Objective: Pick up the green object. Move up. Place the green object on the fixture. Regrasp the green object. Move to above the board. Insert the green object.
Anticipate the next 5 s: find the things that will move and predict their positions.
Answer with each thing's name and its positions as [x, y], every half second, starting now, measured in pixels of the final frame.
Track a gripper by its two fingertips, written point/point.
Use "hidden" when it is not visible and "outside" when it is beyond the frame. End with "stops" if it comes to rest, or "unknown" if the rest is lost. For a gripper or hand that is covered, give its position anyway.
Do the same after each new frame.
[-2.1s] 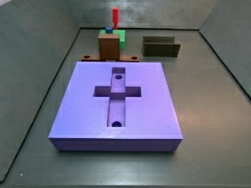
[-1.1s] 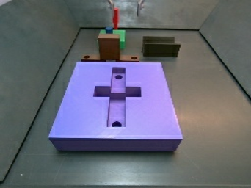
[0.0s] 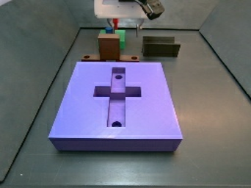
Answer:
green U-shaped block: [112, 39] [112, 39] [112, 39] [113, 39] [115, 39] [114, 39] [114, 38] [114, 35] [116, 25] [132, 14] [141, 11]
gripper: [136, 36]/[115, 36] [136, 43]/[114, 43] [135, 43]/[114, 44] [134, 45]/[113, 44] [128, 45]/[118, 45] [127, 45]/[117, 45] [127, 46]/[117, 46] [128, 44]/[118, 44] [130, 32]/[120, 32] [148, 16]/[137, 17] [158, 11]/[147, 12]

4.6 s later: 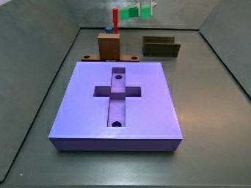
green U-shaped block: [135, 12] [143, 11] [151, 10] [156, 13] [159, 19] [161, 28] [164, 36] [164, 39] stops
gripper: [150, 15]/[139, 16] [161, 10]/[149, 11] [169, 7]/[157, 9] [174, 8]/[162, 10] [178, 11]/[165, 13] [180, 26]/[168, 27] [182, 32]/[170, 33] [187, 36]/[166, 37] [193, 32]/[168, 32] [194, 28]/[168, 28] [197, 24]/[171, 24]

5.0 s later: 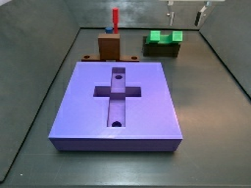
gripper: [197, 24]/[171, 24] [198, 22]/[173, 22] [200, 22]/[173, 21] [195, 20]/[169, 20] [191, 21]/[166, 21] [192, 31]/[167, 31] [190, 38]/[166, 38] [188, 38]/[164, 37] [186, 41]/[162, 39] [185, 41]/[162, 39] [178, 40]/[168, 39]

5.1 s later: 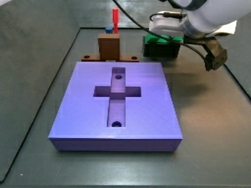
green U-shaped block: [163, 40] [162, 41] [161, 40] [167, 11] hidden hidden hidden hidden [101, 0] [110, 10] [122, 27]
gripper: [179, 39]/[168, 38] [178, 40]/[167, 39] [178, 39]/[167, 39] [184, 14]/[172, 14] outside outside outside outside outside outside [157, 16]/[134, 18]

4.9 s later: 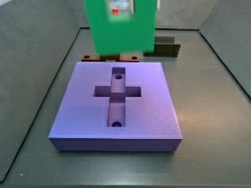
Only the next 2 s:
green U-shaped block: [122, 23] [123, 42] [123, 61] [117, 73] [116, 85]
gripper: [155, 4]/[131, 6] [162, 48]/[141, 49] [155, 59]/[135, 59] [144, 69]/[125, 69] [142, 84]/[125, 84]

